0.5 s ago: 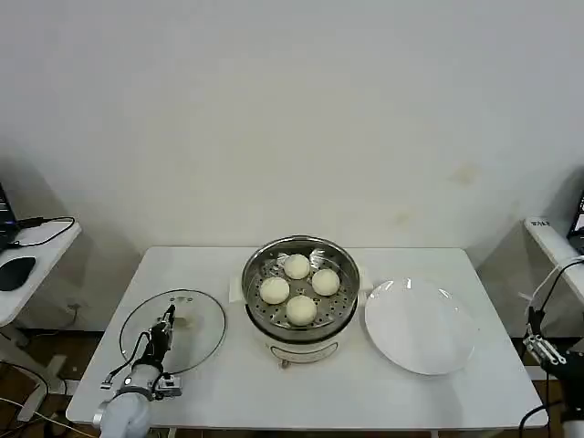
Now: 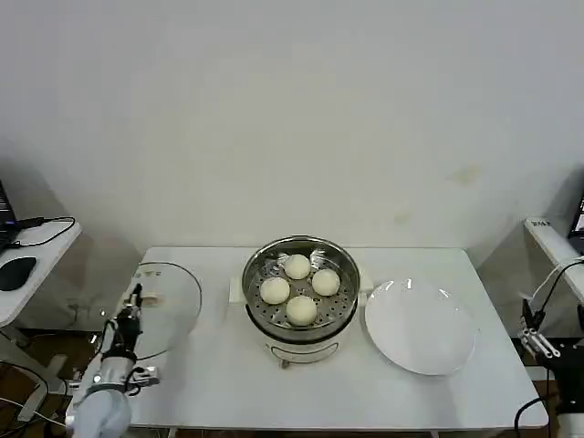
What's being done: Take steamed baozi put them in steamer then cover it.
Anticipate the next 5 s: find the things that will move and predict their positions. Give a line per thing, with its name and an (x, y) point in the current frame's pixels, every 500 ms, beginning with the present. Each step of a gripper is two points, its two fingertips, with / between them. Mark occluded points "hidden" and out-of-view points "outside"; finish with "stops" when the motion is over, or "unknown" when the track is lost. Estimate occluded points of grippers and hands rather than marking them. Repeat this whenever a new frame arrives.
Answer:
glass lid with white handle: (154, 311) (180, 290) (207, 269) (233, 247) (276, 256) (294, 270) (298, 280) stops
robot's left gripper: (146, 286)/(146, 286) (139, 250)/(139, 250) (185, 227)/(185, 227) (233, 218)/(233, 218) (284, 226)/(284, 226) (304, 243)/(304, 243) (304, 253)/(304, 253) (307, 255)/(307, 255) (308, 252)/(308, 252) (309, 242)/(309, 265) (308, 242)/(309, 265)
robot's right gripper: (534, 295)/(582, 301) (528, 298)/(577, 302) (519, 299)/(568, 304) (505, 301)/(553, 305) (497, 303)/(544, 307) (490, 304)/(536, 307) (485, 304)/(530, 307) (484, 305)/(529, 307) (481, 306)/(526, 308) (479, 307)/(524, 309) (476, 308)/(521, 310)

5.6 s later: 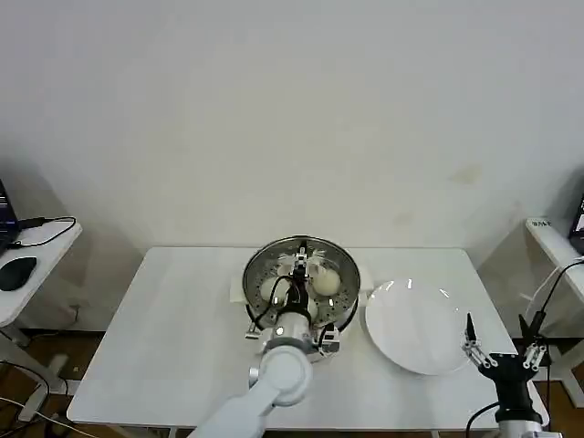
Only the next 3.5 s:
robot's left gripper: (310, 241)/(310, 264) (309, 243)/(309, 267) (306, 245)/(308, 269) (282, 234)/(292, 260) (196, 243)/(232, 263) (112, 305)/(156, 308) (95, 356)/(137, 353) (92, 366)/(134, 361)
robot's right gripper: (474, 309)/(519, 311) (474, 310)/(518, 312) (473, 312)/(517, 314) (472, 314)/(516, 316) (463, 314)/(507, 315) (430, 328)/(469, 324) (413, 341)/(450, 335) (403, 348)/(440, 342)

